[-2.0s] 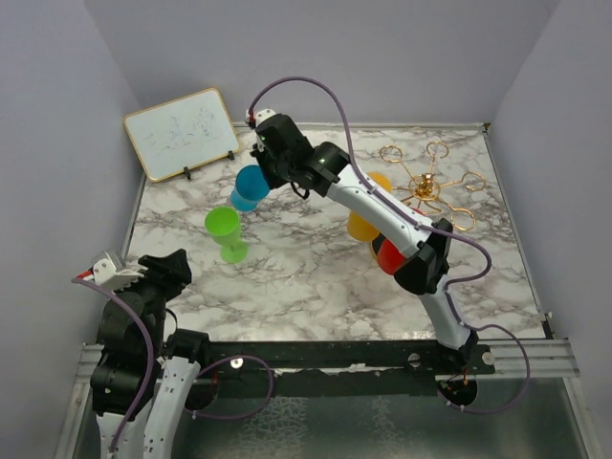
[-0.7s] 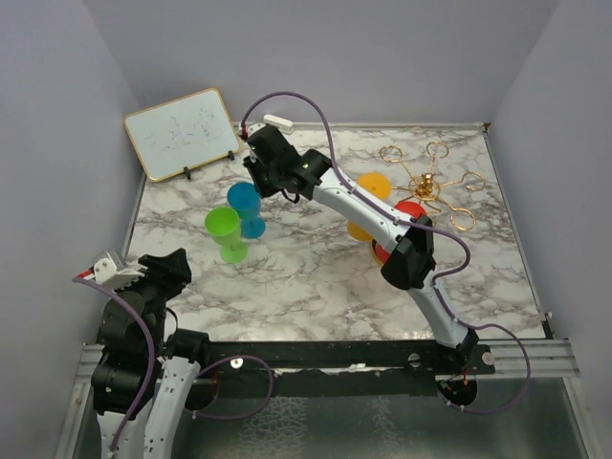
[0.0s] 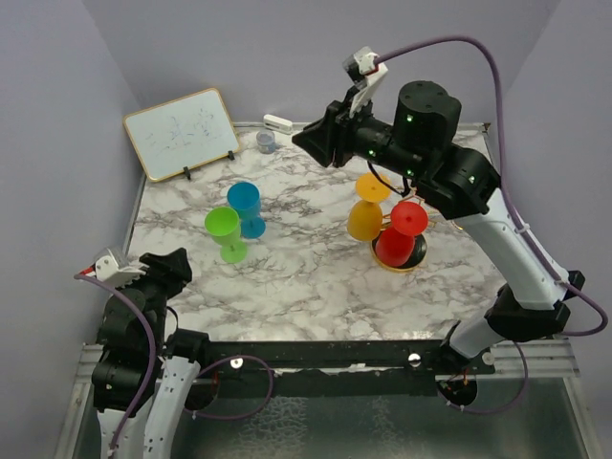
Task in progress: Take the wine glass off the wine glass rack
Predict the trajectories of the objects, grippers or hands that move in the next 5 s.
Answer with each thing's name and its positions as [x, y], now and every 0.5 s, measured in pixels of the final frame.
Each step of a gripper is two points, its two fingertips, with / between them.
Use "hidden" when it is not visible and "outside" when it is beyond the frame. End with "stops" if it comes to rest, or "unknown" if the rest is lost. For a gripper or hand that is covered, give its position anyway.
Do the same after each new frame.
red wine glass: [399, 238] [399, 238] [399, 238] [399, 238] [399, 238] [399, 238] [399, 238] [401, 240] [411, 236] [414, 231] [411, 226]
robot's right gripper: [295, 135]/[304, 129] [389, 152]/[398, 150] [429, 94]/[435, 96] [458, 176]/[466, 175] [422, 236]/[428, 240] [430, 230]/[437, 235] [428, 215]/[435, 220] [422, 213]/[426, 217] [423, 213]/[424, 214] [424, 208]/[425, 208] [424, 201]/[425, 201]

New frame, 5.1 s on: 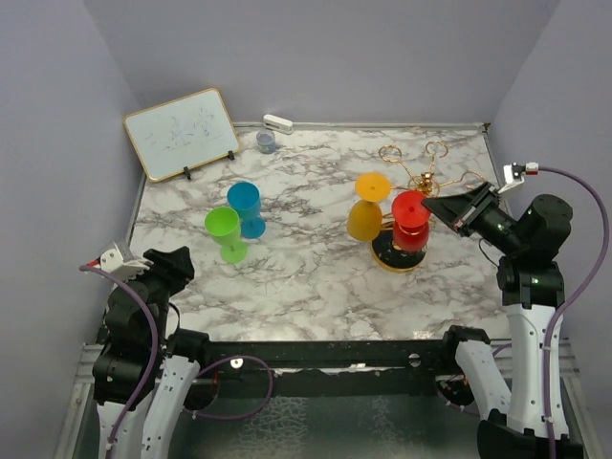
red wine glass: [410, 225] [410, 222] [404, 222] [400, 224] [396, 227] [391, 229] [381, 226] [387, 126] [271, 177] [274, 209] [269, 224]
robot's left gripper: [169, 256]/[184, 247] [168, 256]/[184, 247] [168, 256]/[184, 247] [168, 256]/[184, 247] [169, 256]/[184, 247] [169, 256]/[184, 247] [169, 256]/[184, 247] [169, 256]/[185, 246] [175, 257]/[193, 245] [221, 263]/[228, 249] [239, 274]/[241, 260]
robot's right gripper: [425, 199]/[426, 200] [426, 195]/[426, 196] [419, 194]/[419, 195] [415, 199]/[415, 200] [410, 200]/[411, 200] [405, 207]/[405, 207] [404, 203]/[404, 203] [414, 134]/[414, 132] [269, 193]/[270, 192] [264, 261]/[264, 259] [248, 276]/[249, 275]

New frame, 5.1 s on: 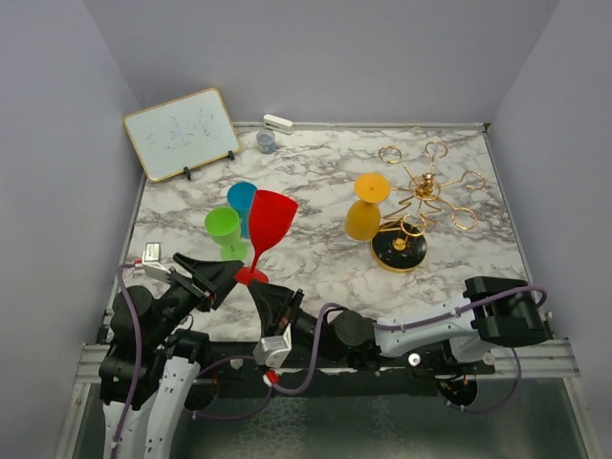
red wine glass: [268, 227] [271, 248] [264, 256] [242, 254] [241, 256] [244, 254] [245, 253] [248, 249] [261, 227] [281, 202] [282, 211]
robot's left gripper: [239, 275]/[242, 262] [243, 268]/[243, 268] [227, 273]/[227, 273] [202, 278]/[202, 278] [201, 279]/[201, 279] [204, 276]/[204, 276] [204, 274]/[204, 274] [205, 274]/[205, 274] [190, 284]/[198, 271] [177, 263]/[192, 251] [176, 248]/[194, 238]
robot's right gripper: [247, 283]/[247, 282] [249, 290]/[251, 287] [280, 293]/[290, 272] [299, 229]/[315, 209] [279, 170]/[288, 158] [288, 231]/[290, 220] [276, 230]/[279, 221] [262, 237]/[262, 235] [282, 208]/[283, 207] [298, 194]/[300, 194] [296, 201]/[297, 200]

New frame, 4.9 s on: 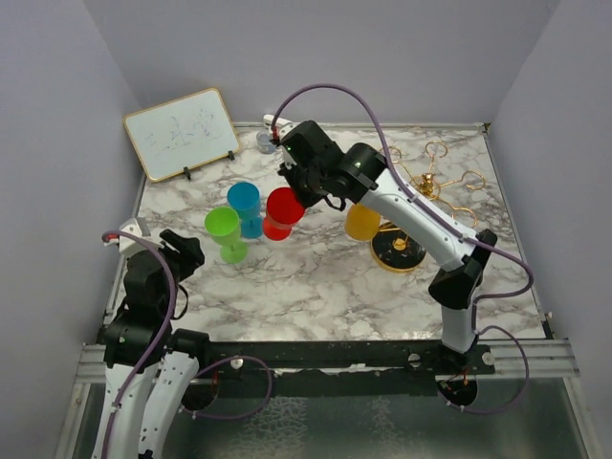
robot's right gripper: [299, 198]/[300, 197] [292, 204]/[293, 203] [286, 196]/[288, 195] [282, 196]/[286, 193] [287, 188]/[295, 184] [384, 125]/[398, 126] [378, 162]/[387, 162] [379, 178]/[388, 177] [377, 182]/[384, 180] [378, 183]/[379, 183] [376, 182]/[377, 182]

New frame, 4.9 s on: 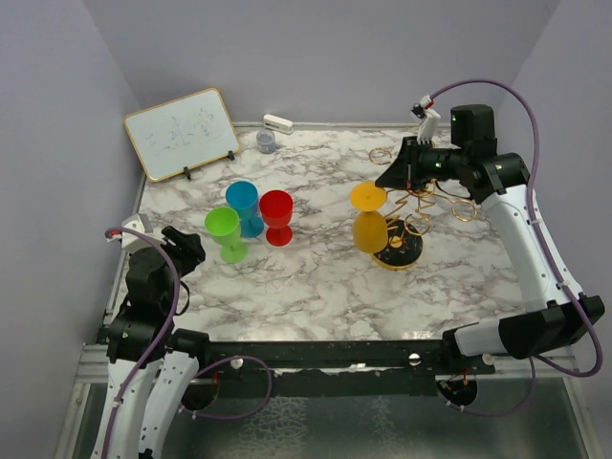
yellow wine glass: [369, 221] [369, 222] [378, 224] [380, 225] [379, 225] [379, 225] [379, 224] [384, 222] [382, 224] [374, 211] [364, 193]
gold wire glass rack with black base: [409, 212] [405, 210] [402, 209] [402, 208] [402, 208] [402, 208] [402, 208] [402, 208] [402, 208] [400, 205] [399, 201]
robot's left gripper: [178, 244]/[195, 234] [183, 241]/[200, 232] [183, 241]/[200, 232] [224, 225]/[238, 219] [307, 185]/[312, 178] [354, 208]/[357, 201] [357, 209]/[359, 203] [361, 206]/[362, 205] [362, 202]/[362, 202] [365, 180]/[365, 179] [364, 177]/[365, 177]
robot's right gripper: [376, 183]/[377, 182] [375, 181]/[376, 181] [372, 184]/[373, 184] [372, 183]/[372, 183] [371, 182]/[372, 182] [372, 182]/[372, 182] [372, 182]/[372, 182] [372, 182]/[372, 182] [373, 182]/[373, 182] [384, 163]/[389, 162] [395, 155]/[401, 153]

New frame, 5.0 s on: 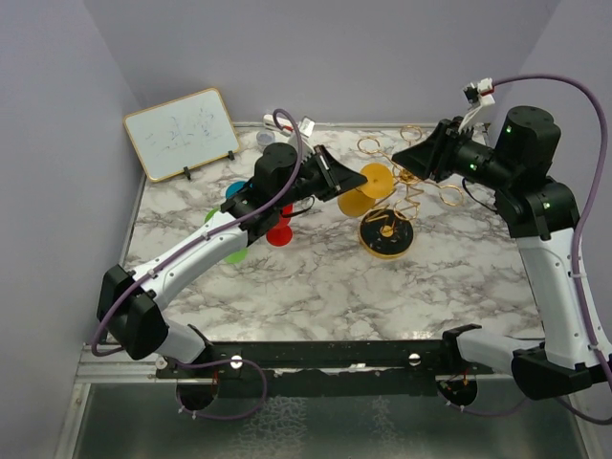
yellow wine glass: [363, 192] [365, 191] [363, 186] [334, 167] [291, 175] [276, 191] [274, 193] [283, 211] [274, 248] [272, 266] [270, 271]
robot's left gripper: [364, 177]/[365, 177] [367, 176]/[367, 175] [365, 169]/[365, 168] [334, 151]/[334, 151] [282, 185]/[282, 185] [266, 213]/[267, 214] [269, 217]/[269, 218] [222, 220]/[231, 219] [222, 233]/[232, 227] [232, 249]/[242, 243] [238, 254]/[248, 250]
robot's right gripper: [395, 155]/[401, 153] [396, 156]/[402, 155] [395, 157]/[401, 156] [393, 157]/[399, 155] [351, 196]/[352, 188] [310, 219]/[309, 209] [289, 225]/[289, 222] [294, 239]/[295, 238] [286, 296]/[286, 295] [285, 288]/[285, 288] [285, 290]/[285, 290]

